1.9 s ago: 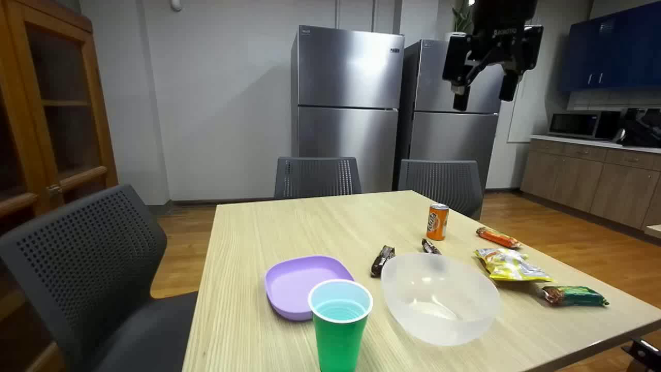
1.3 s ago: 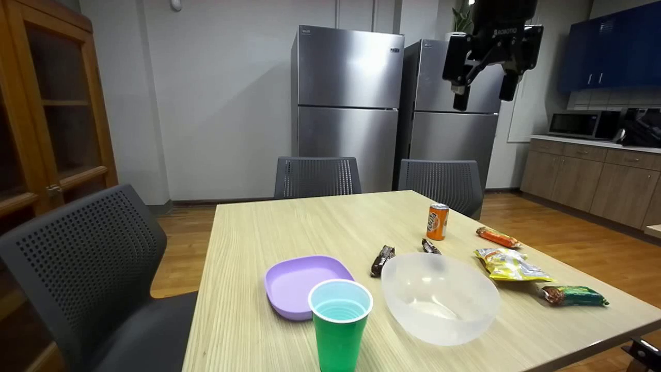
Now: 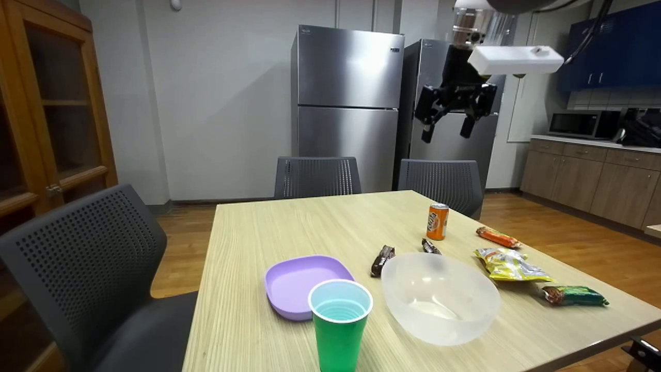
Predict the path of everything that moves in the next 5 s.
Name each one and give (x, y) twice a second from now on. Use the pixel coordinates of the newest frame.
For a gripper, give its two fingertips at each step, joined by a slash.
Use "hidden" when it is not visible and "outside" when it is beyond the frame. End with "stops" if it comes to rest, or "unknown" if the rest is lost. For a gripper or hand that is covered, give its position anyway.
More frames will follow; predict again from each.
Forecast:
gripper: (461, 136)/(427, 141) (444, 166)/(410, 171) (430, 186)/(396, 191) (429, 186)/(396, 191) (428, 190)/(395, 195) (408, 220)/(374, 221) (395, 241)/(363, 242) (395, 253)/(362, 253) (396, 259)/(364, 260) (395, 262)/(368, 263) (385, 263)/(376, 263)

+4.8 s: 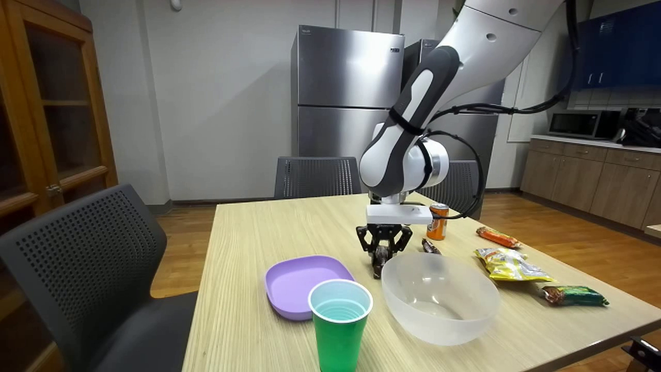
dark brown candy bar: (380, 261) (376, 251) (367, 240) (346, 230) (332, 238) (318, 247) (308, 263) (300, 276) (297, 286) stops
gripper: (389, 263)/(373, 264) (381, 260)/(375, 260) (371, 239)/(366, 239) (349, 231)/(343, 232) (326, 238)/(321, 239) (319, 248)/(313, 249) (310, 264)/(304, 265) (301, 274)/(296, 276) (305, 273)/(290, 280) (315, 252)/(283, 265) (335, 232)/(305, 242)

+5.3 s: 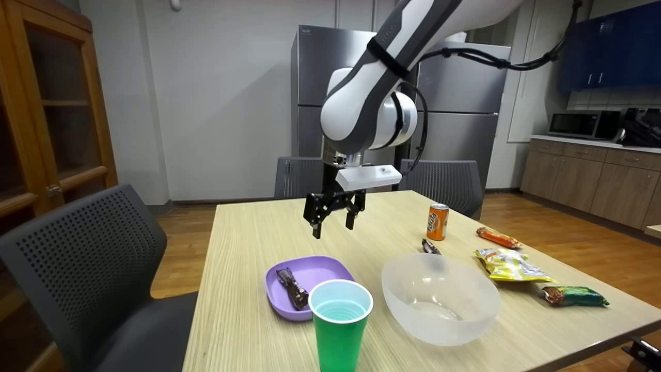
brown Snickers candy bar: (431, 249) (431, 249) (431, 249) (431, 249) (431, 249) (431, 249) (431, 249) (431, 249) (434, 249) (437, 248) (423, 236)
gripper: (346, 227)/(318, 237) (346, 229)/(317, 239) (368, 220)/(339, 227) (394, 215)/(364, 219) (424, 221)/(393, 224) (443, 232)/(411, 236) (448, 253)/(415, 255) (447, 256)/(415, 258) (451, 255)/(427, 256) (443, 255)/(437, 256) (426, 239)/(421, 239)

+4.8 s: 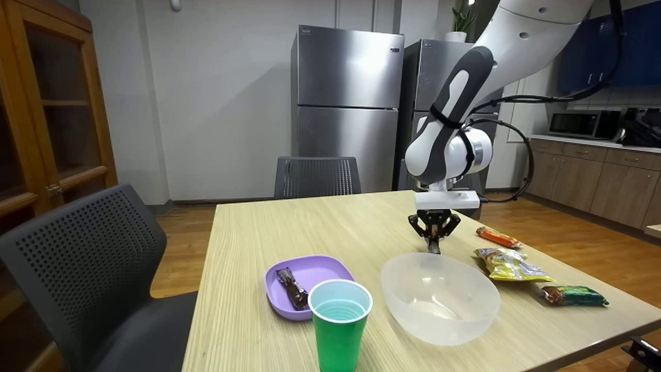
brown Snickers candy bar: (434, 245) (406, 224) (380, 217) (354, 212) (336, 226) (321, 240) (313, 255) (309, 269) (311, 271) stops
gripper: (436, 249)/(431, 249) (406, 224)/(402, 224) (383, 203)/(378, 203) (353, 210)/(348, 210) (334, 228)/(329, 229) (319, 238)/(315, 239) (311, 254)/(307, 255) (306, 266)/(302, 268) (312, 259)/(294, 266) (328, 232)/(302, 244) (349, 217)/(325, 226)

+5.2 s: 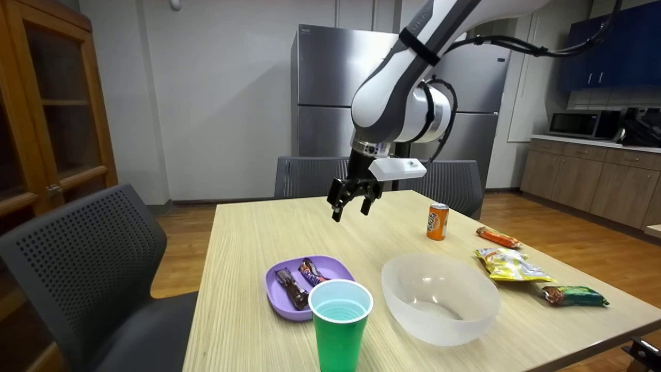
gripper: (362, 213)/(337, 220) (400, 209)/(372, 213) (436, 208)/(408, 212) (454, 213)/(425, 217) (454, 213)/(425, 217) (454, 213)/(425, 217) (455, 209)/(426, 213) (472, 215)/(442, 218) (495, 216)/(466, 220) (511, 219)/(489, 227) (510, 220)/(490, 229)

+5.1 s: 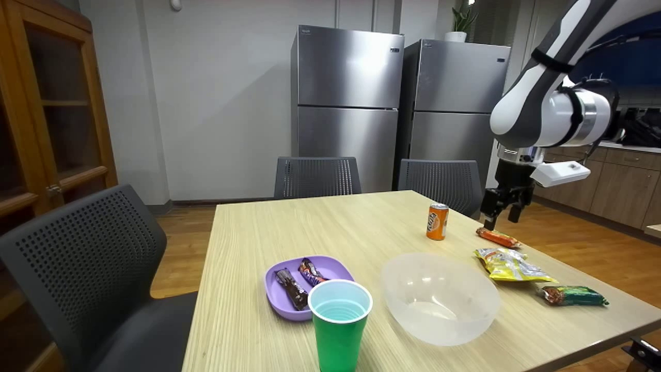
yellow chip bag: (511, 266) (511, 266) (511, 266) (511, 265) (511, 265) (510, 264) (507, 252) (502, 230) (492, 215) (481, 213) (475, 214)
gripper: (510, 221)/(490, 229) (518, 233)/(498, 243) (524, 249)/(506, 260) (524, 258)/(507, 270) (520, 265)/(511, 272) (513, 265)/(513, 265) (511, 255)/(510, 256) (505, 228)/(505, 229) (496, 213)/(496, 213) (484, 209)/(484, 209) (481, 219)/(481, 219)

